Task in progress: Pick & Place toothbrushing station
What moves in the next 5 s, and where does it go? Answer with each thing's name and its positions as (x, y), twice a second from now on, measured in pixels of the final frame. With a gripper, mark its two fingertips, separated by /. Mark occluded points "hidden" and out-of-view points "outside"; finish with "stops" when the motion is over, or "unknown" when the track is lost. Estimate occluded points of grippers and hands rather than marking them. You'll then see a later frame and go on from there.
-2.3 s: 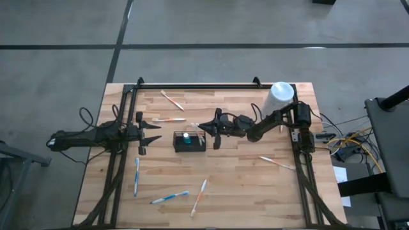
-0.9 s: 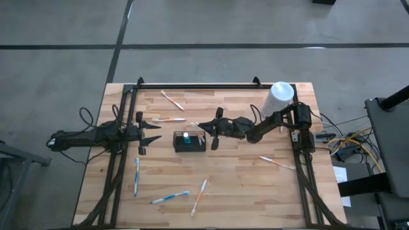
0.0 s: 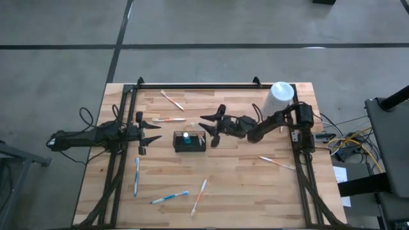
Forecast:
robot's right gripper: (198, 123)/(200, 117) (209, 108)/(212, 103) (244, 111)/(248, 111) (268, 121)/(274, 121) (278, 129)/(284, 131) (277, 131)/(284, 133) (267, 128)/(273, 131) (268, 130)/(275, 130) (275, 131)/(282, 130) (279, 131)/(285, 130) (279, 133)/(285, 132)

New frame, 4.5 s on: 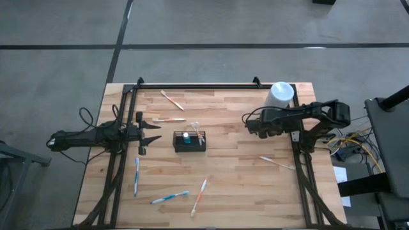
robot's right gripper: (279, 131)/(285, 130) (279, 133)/(285, 132) (279, 134)/(284, 134) (280, 132)/(283, 132) (281, 132)/(281, 132) (278, 133)/(278, 133) (278, 129)/(278, 129) (279, 123)/(279, 123) (278, 113)/(279, 113) (262, 106)/(262, 106) (267, 91)/(267, 91)

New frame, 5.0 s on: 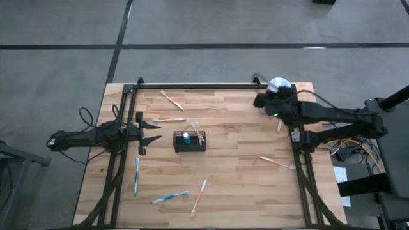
white and yellow wipes canister: (275, 96) (274, 96) (274, 96) (272, 95) (261, 90) (247, 84) (242, 84) stops
robot's right gripper: (267, 91)/(267, 91) (295, 88)/(295, 88) (299, 91)/(299, 91) (291, 93)/(291, 93) (275, 86)/(275, 86) (256, 86)/(256, 86) (251, 87)/(251, 87) (267, 96)/(267, 96) (280, 108)/(280, 108) (278, 105)/(283, 107) (277, 110)/(282, 112)

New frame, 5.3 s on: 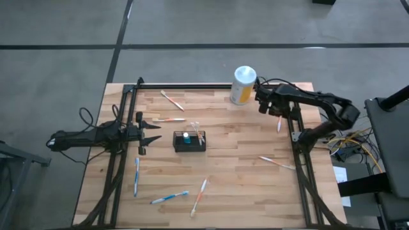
orange and white toothbrush: (280, 119) (280, 119) (280, 119) (280, 119) (279, 114) (277, 105) (268, 102) (249, 113) (231, 132) (224, 148) (224, 156)
robot's right gripper: (278, 116)/(282, 117) (279, 123)/(283, 124) (277, 126)/(281, 127) (278, 129)/(281, 130) (278, 124)/(278, 124) (277, 118)/(277, 118) (265, 110)/(265, 110) (250, 122)/(250, 122) (237, 146)/(237, 145) (230, 160)/(230, 160) (229, 165)/(229, 165)

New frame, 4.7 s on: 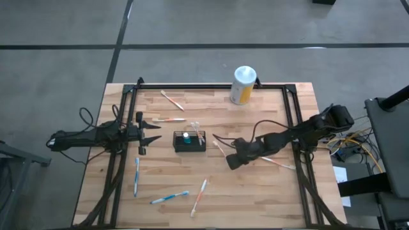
orange and white toothbrush: (223, 154) (224, 157) (224, 157) (225, 157) (225, 157) (225, 157) (225, 157) (225, 157) (226, 155) (222, 151) (217, 136)
robot's right gripper: (231, 164)/(231, 164) (229, 167)/(229, 167) (227, 161)/(227, 161) (225, 139)/(225, 139) (219, 132)/(222, 131) (217, 137)/(221, 136) (217, 140)/(221, 139) (217, 142)/(219, 141) (219, 142)/(219, 142) (216, 138)/(216, 138) (214, 119)/(214, 119)

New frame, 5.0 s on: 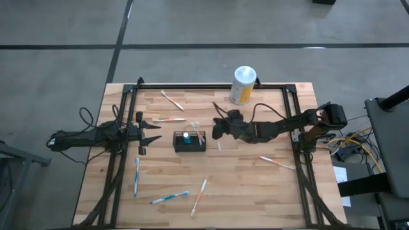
orange and white toothbrush: (217, 136) (210, 117) (209, 117) (205, 120) (202, 127) (200, 133) (200, 136) stops
robot's right gripper: (214, 119)/(214, 119) (210, 108)/(210, 108) (209, 110)/(209, 110) (206, 115)/(206, 115) (202, 120)/(202, 120) (200, 126)/(200, 126) (200, 130)/(200, 130) (199, 132)/(199, 132) (199, 133)/(199, 133) (199, 133)/(200, 131) (198, 133)/(200, 128)

